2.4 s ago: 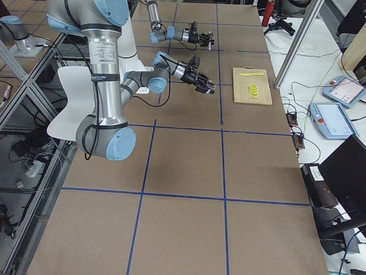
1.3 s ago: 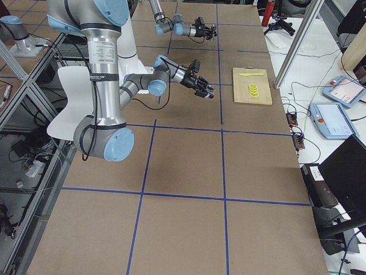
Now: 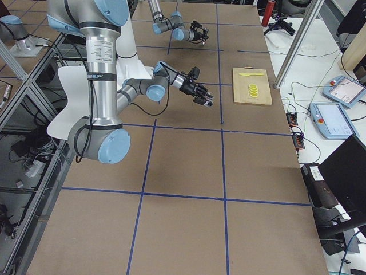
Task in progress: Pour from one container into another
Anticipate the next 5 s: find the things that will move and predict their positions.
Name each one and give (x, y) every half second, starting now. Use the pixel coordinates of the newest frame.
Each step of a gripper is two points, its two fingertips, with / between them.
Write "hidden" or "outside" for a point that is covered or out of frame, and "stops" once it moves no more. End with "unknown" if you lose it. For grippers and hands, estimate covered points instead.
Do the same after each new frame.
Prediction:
small clear glass cup: (209, 101) (208, 102) (208, 103) (208, 103) (208, 104) (208, 104) (207, 105) (207, 105) stops
robot's left gripper: (205, 38)/(206, 40) (202, 40)/(204, 41) (201, 40)/(203, 41) (202, 40)/(203, 41) (201, 40)/(203, 42) (201, 40)/(203, 42) (201, 40)/(204, 42) (201, 40)/(204, 42) (201, 40)/(204, 42) (199, 39)/(204, 43) (197, 38)/(204, 44)

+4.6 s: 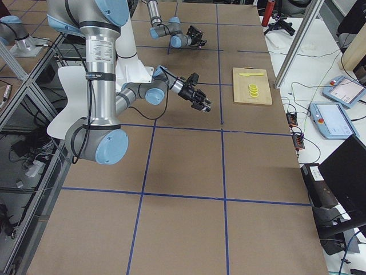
small clear glass cup: (206, 106) (204, 108) (202, 109) (200, 112) (197, 116) (194, 120) (192, 124) (190, 127) (189, 128) stops
robot's left gripper: (199, 39)/(204, 43) (197, 38)/(204, 44) (194, 38)/(201, 44) (189, 38)/(195, 45) (186, 36)/(192, 43) (186, 32)/(193, 39) (192, 25)/(197, 34) (195, 20)/(201, 29) (199, 16)/(204, 25) (201, 12)/(207, 22) (203, 11)/(208, 20)
robot's right gripper: (210, 105)/(209, 111) (210, 106)/(209, 111) (207, 108)/(206, 114) (204, 112)/(202, 117) (203, 117)/(201, 123) (199, 120)/(197, 126) (196, 123)/(194, 129) (194, 126)/(192, 132) (193, 126)/(191, 132) (192, 124)/(189, 134) (192, 123)/(188, 134)

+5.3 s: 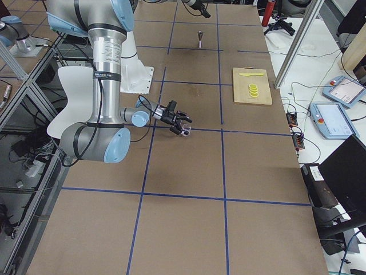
robot's left gripper: (203, 10)/(208, 19) (203, 11)/(208, 20) (203, 11)/(208, 20) (205, 9)/(208, 18) (212, 5)/(212, 15) (224, 2)/(220, 12) outside/(225, 5) outside outside/(209, 1) outside/(208, 2) outside/(204, 1)
robot's right gripper: (191, 123)/(188, 133) (190, 122)/(187, 134) (190, 115)/(186, 127) (188, 107)/(185, 118) (194, 104)/(191, 115) (199, 114)/(198, 126) (198, 134)/(200, 149) (190, 148)/(194, 165) (185, 154)/(189, 172) (184, 161)/(188, 179) (183, 163)/(185, 183)

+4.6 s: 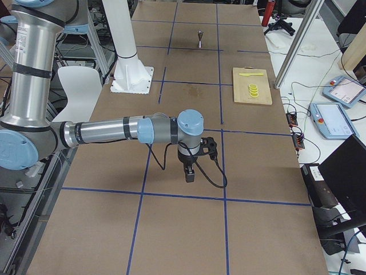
robot's right gripper: (184, 161)/(187, 180) (182, 164)/(184, 184) (181, 170)/(181, 190) (181, 174)/(179, 195) (192, 171)/(188, 191) (194, 164)/(192, 184) (194, 162)/(192, 182) stops

